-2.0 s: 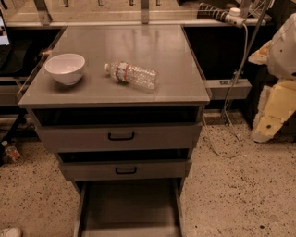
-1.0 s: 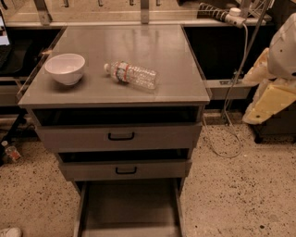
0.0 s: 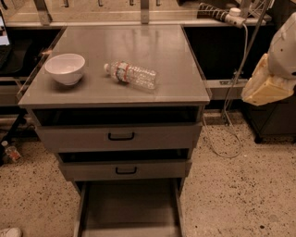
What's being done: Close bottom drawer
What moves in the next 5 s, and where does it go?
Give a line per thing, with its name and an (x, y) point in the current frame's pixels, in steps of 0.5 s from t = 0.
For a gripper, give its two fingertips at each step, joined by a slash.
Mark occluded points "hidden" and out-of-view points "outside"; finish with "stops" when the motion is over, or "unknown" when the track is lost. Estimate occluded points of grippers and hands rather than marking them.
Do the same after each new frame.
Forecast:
robot gripper with yellow fingers: (242, 95)/(244, 100) (241, 128)/(243, 132) (237, 156)/(239, 161) (233, 184)/(235, 188) (228, 211)/(230, 215) (224, 221)/(226, 225) (221, 231)/(222, 235) (211, 235)/(212, 235) (201, 235)/(203, 235) (201, 235)/(203, 235) outside

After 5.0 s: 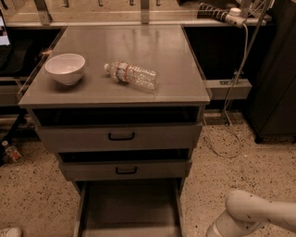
gray drawer with black handle: (130, 212) (130, 212) (130, 212) (130, 212) (130, 212) (130, 212) (130, 212) (130, 211) (130, 209) (130, 208) (129, 206)

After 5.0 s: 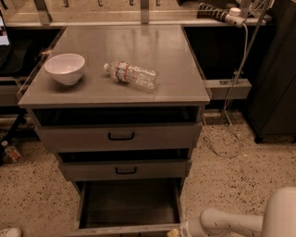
gray drawer with black handle: (129, 206) (129, 202) (129, 199) (129, 196) (129, 191) (129, 185) (129, 184) (129, 184) (129, 183) stops
robot gripper with yellow fingers: (168, 233)/(168, 235) (164, 227)/(165, 230) (162, 221)/(163, 224) (161, 216)/(161, 220) (158, 208)/(159, 211) (156, 203)/(157, 206) (154, 201)/(155, 204) (153, 196)/(153, 199) (151, 193)/(152, 197) (147, 192)/(148, 195) (146, 191)/(146, 194)

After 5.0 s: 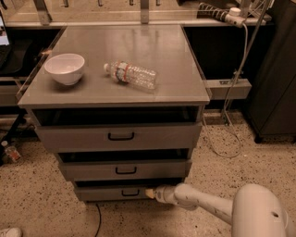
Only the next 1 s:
robot gripper with yellow fingers: (146, 191)/(146, 194) (158, 196)/(158, 199) (185, 208)/(185, 212)

